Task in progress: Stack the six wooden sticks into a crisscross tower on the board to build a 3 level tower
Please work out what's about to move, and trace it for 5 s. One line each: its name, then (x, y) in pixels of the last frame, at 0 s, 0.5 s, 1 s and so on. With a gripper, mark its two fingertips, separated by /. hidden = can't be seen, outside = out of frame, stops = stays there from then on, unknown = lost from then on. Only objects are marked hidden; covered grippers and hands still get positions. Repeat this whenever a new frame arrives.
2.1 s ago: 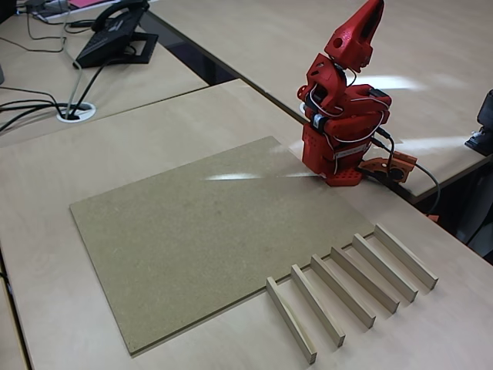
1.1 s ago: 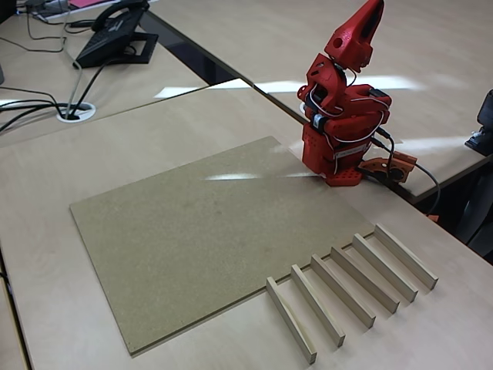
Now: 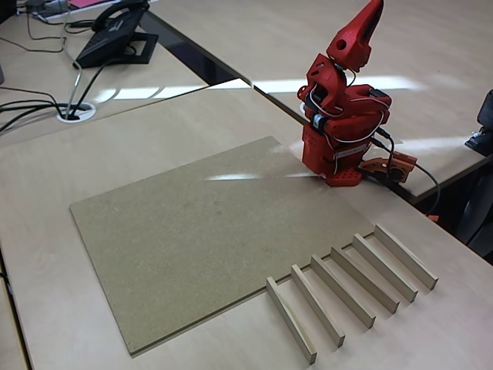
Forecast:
gripper: outside outside outside outside (439, 147)/(438, 147) (427, 231)/(422, 232) (435, 245)/(424, 249) (416, 239)/(405, 244) (419, 242)/(404, 249) (417, 247)/(403, 254) (414, 257)/(410, 259)

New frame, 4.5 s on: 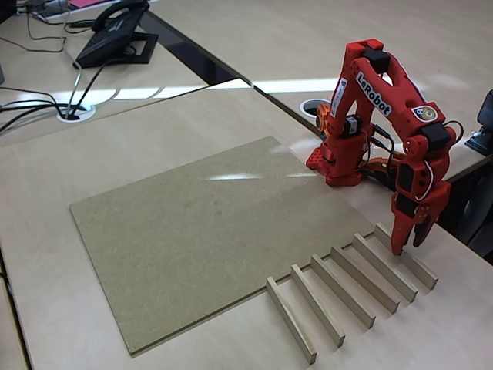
wooden stick: (406, 257) (409, 249) (395, 241) (320, 238) (245, 235) (198, 232) (195, 230) stops
gripper: (417, 247)/(403, 254) (414, 257)/(410, 259) (417, 238)/(416, 238) (320, 224)/(320, 224) (220, 234)/(219, 234) (194, 228)/(193, 229) (196, 225)/(195, 225) (197, 230)/(195, 231) (198, 233)/(188, 236) (206, 229)/(177, 237) (225, 200)/(195, 208)

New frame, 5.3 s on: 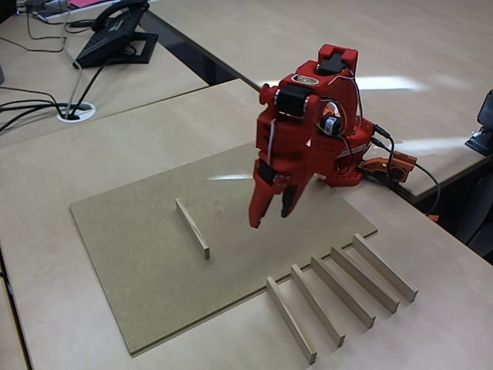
wooden stick: (384, 267) (384, 267) (384, 267) (384, 267) (384, 267) (384, 267) (369, 251) (350, 231) (256, 205) (246, 202) (246, 207)
gripper: (286, 218)/(263, 227) (348, 230)/(332, 236) (382, 239)/(366, 245) (391, 246)/(375, 252) (395, 257)/(380, 263) (394, 266)/(381, 271) (391, 267)/(390, 268) (354, 234)/(353, 234) (246, 202)/(245, 202) (251, 199)/(250, 199) (249, 208)/(249, 208)

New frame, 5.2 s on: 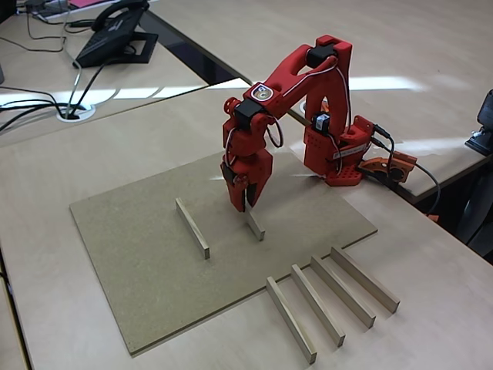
gripper: (248, 208)/(248, 209) (249, 209)/(247, 210) (250, 209)/(243, 212) (253, 204)/(236, 211) (271, 194)/(253, 198) (321, 226)/(321, 226) (354, 256)/(347, 259) (379, 268)/(367, 272) (377, 273)/(365, 277) (372, 282)/(360, 286) (363, 281)/(362, 281)

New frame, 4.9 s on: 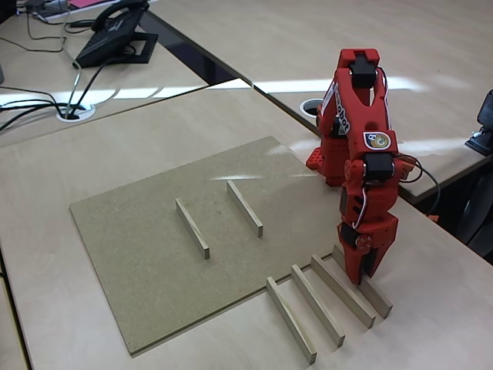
wooden stick: (362, 281) (363, 264) (304, 214) (238, 195) (210, 189) (207, 191) (205, 193) (204, 195) (205, 196) stops
gripper: (364, 282)/(363, 283) (366, 268)/(365, 269) (307, 223)/(306, 222) (222, 197)/(221, 196) (212, 187)/(211, 186) (207, 194)/(206, 194) (207, 197)/(207, 197) (205, 202)/(200, 197) (207, 204)/(204, 200) (206, 202)/(206, 202) (210, 202)/(210, 201)

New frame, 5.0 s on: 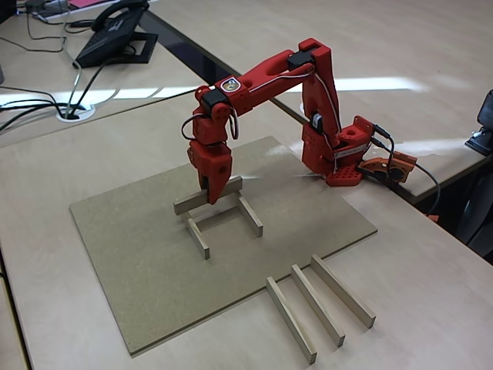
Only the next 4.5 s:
gripper: (210, 202)/(210, 201) (208, 204)/(206, 201) (205, 206)/(198, 198) (198, 207)/(184, 194) (209, 200)/(195, 191) (292, 256)/(288, 256) (346, 267)/(339, 270) (348, 276)/(335, 282) (349, 287)/(337, 293) (345, 290)/(333, 294)

